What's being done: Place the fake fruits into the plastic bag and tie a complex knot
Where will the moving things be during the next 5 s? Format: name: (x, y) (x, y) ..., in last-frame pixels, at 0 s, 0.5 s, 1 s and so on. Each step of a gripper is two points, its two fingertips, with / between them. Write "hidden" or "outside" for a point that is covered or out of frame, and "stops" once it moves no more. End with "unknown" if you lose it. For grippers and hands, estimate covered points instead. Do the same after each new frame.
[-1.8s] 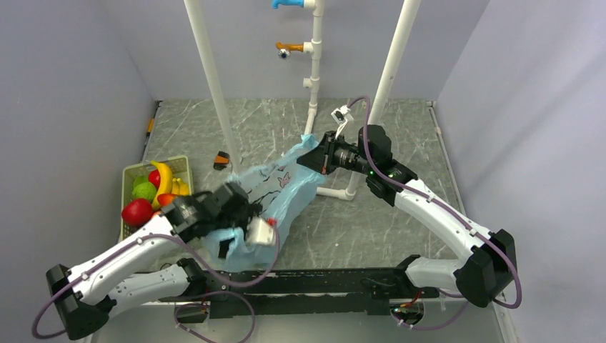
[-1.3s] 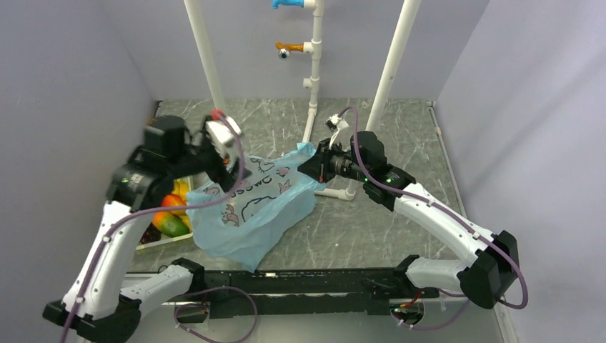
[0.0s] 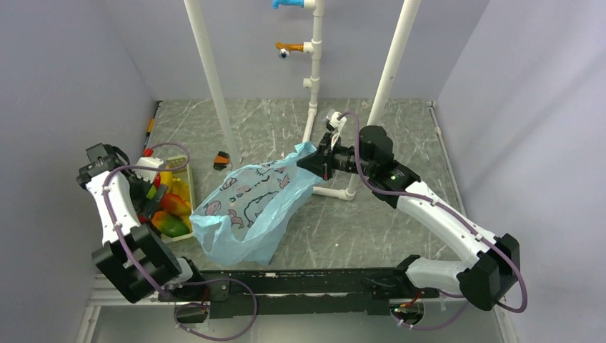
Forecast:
light blue plastic bag: (252, 207) (252, 209) (251, 212) (251, 215) (254, 217) (257, 219) stops
large red apple: (143, 214) (184, 209) (224, 203) (259, 200) (261, 210) (264, 219) (267, 227) (267, 227) (267, 227) hidden hidden
robot's left gripper: (125, 205)/(152, 217) (133, 208)/(147, 213) (177, 126)/(194, 146) (257, 193)/(259, 214) (265, 222)/(263, 243) (277, 193)/(278, 222) (231, 121)/(251, 151) (147, 173)/(170, 189) (169, 189)/(171, 216) (176, 185)/(174, 208) (173, 185)/(172, 193)
robot's right gripper: (297, 162)/(298, 162) (299, 166)/(299, 166) (298, 167)/(298, 167) (296, 171)/(296, 170) (294, 176)/(295, 175) (299, 187)/(300, 187) (302, 187)/(302, 186) (303, 189)/(303, 188) stops

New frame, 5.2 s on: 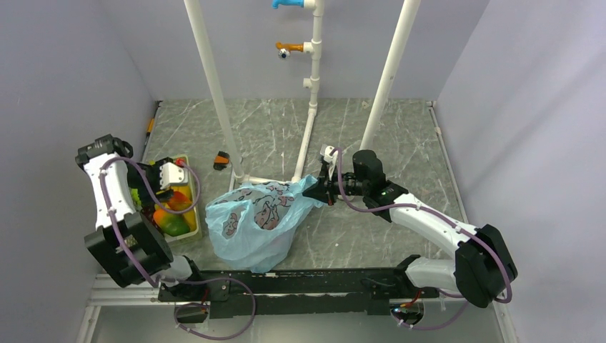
red and yellow mango: (177, 200) (178, 200) (171, 186) (204, 165) (255, 196) (268, 220) hidden hidden hidden hidden hidden
robot's left gripper: (169, 181)/(170, 200) (188, 187)/(185, 212) (183, 182)/(182, 198) (195, 133)/(200, 152) (264, 189)/(261, 209) (270, 213)/(269, 230) (273, 164)/(277, 197) (170, 126)/(201, 141) (144, 204)/(176, 197) (155, 235)/(183, 220) (153, 231)/(180, 215)
robot's right gripper: (303, 193)/(303, 192) (302, 193)/(302, 193) (301, 194)/(302, 194) (297, 183)/(297, 183) (297, 175)/(297, 175) (299, 175)/(299, 175) (302, 182)/(302, 182) stops

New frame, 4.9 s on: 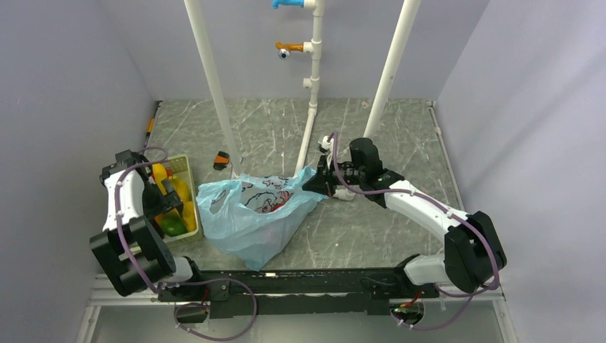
light blue plastic bag: (255, 216) (254, 214) (254, 214) (254, 214) (255, 213) (258, 212) (261, 209) (260, 208) (262, 206) (262, 204) (263, 210)
green and orange mango: (171, 223) (170, 222) (161, 200) (186, 170) (235, 155) (258, 193) (263, 212) (263, 215) hidden hidden hidden
robot's left gripper: (153, 232)/(180, 216) (157, 223)/(179, 210) (150, 195)/(164, 187) (155, 155)/(172, 152) (231, 144)/(243, 156) (262, 188)/(267, 204) (258, 172)/(267, 204) (285, 140)/(296, 172) (301, 155)/(302, 157) (285, 141)/(285, 141) (293, 150)/(293, 150)
robot's right gripper: (303, 187)/(303, 187) (301, 184)/(301, 184) (301, 184)/(301, 184) (300, 182)/(300, 181) (298, 180)/(299, 180) (298, 176)/(298, 176) (299, 174)/(299, 173) (297, 175)/(298, 172) (298, 167)/(300, 162) (299, 179)/(307, 150) (275, 189)/(274, 159)

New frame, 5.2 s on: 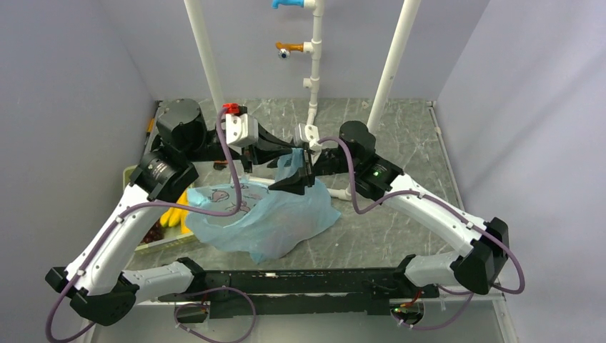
light blue plastic bag: (265, 213) (266, 210) (272, 209) (271, 202) (277, 194) (286, 202) (285, 206) (287, 199) (283, 196) stops
green and orange mango: hidden (262, 218) hidden (263, 215) hidden (282, 199) hidden hidden hidden hidden hidden
robot's left gripper: (296, 149)/(296, 149) (227, 124)/(245, 153) (222, 173)/(233, 202) (228, 181)/(234, 200) (231, 137)/(231, 137) (240, 229)/(240, 229) (236, 248)/(236, 248) (250, 215)/(250, 215) (266, 174)/(267, 201) (285, 148)/(293, 162) (292, 153)/(292, 153)
robot's right gripper: (269, 187)/(267, 166) (275, 185)/(275, 184) (278, 182)/(278, 181) (283, 183)/(283, 182) (308, 162)/(308, 162) (310, 190)/(310, 189) (312, 217)/(312, 217) (303, 196)/(303, 194) (296, 184)/(296, 183) (294, 180)/(295, 179) (293, 188)/(299, 172)

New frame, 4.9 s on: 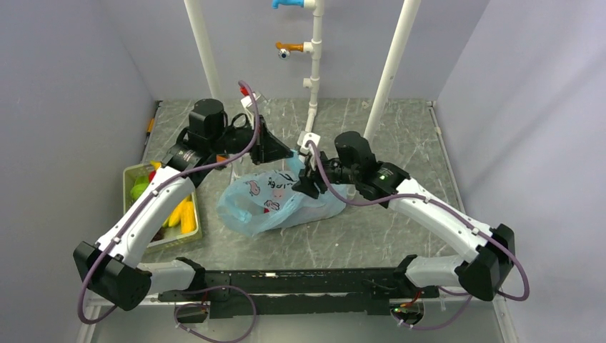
light blue plastic bag: (280, 199) (276, 196) (275, 194) (282, 194) (285, 200) (287, 206) (288, 210) (284, 205) (281, 200) stops
robot's left gripper: (292, 153)/(292, 153) (285, 155)/(285, 155) (247, 113)/(252, 147) (233, 182)/(227, 219) (251, 163)/(251, 163) (258, 258)/(258, 258) (251, 263)/(251, 263) (279, 206)/(279, 206) (268, 176)/(268, 176) (267, 161)/(267, 161) (270, 162)/(270, 162)
robot's right gripper: (292, 187)/(298, 172) (295, 186)/(297, 164) (297, 182)/(297, 182) (302, 185)/(302, 184) (311, 178)/(311, 178) (299, 192)/(300, 192) (301, 196)/(302, 196) (288, 180)/(288, 180) (295, 186)/(298, 180) (296, 175)/(306, 143) (259, 193)/(262, 180)

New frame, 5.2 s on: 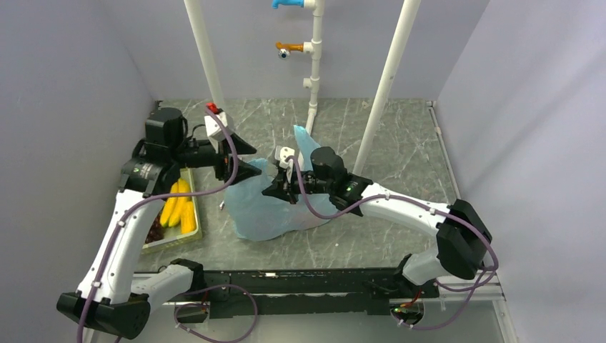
robot's left gripper: (256, 151)/(261, 170) (242, 171)/(244, 202) (253, 169)/(253, 169) (261, 165)/(261, 165) (262, 163)/(262, 163) (231, 179)/(234, 204) (257, 191)/(257, 191) (269, 188)/(269, 188) (243, 173)/(246, 204) (259, 181)/(260, 196) (264, 184)/(264, 192)
robot's right gripper: (262, 192)/(262, 192) (264, 190)/(264, 190) (259, 202)/(267, 174) (234, 186)/(247, 162) (247, 192)/(247, 192) (249, 200)/(249, 199) (243, 208)/(248, 193) (239, 199)/(240, 195) (244, 201)/(244, 200) stops

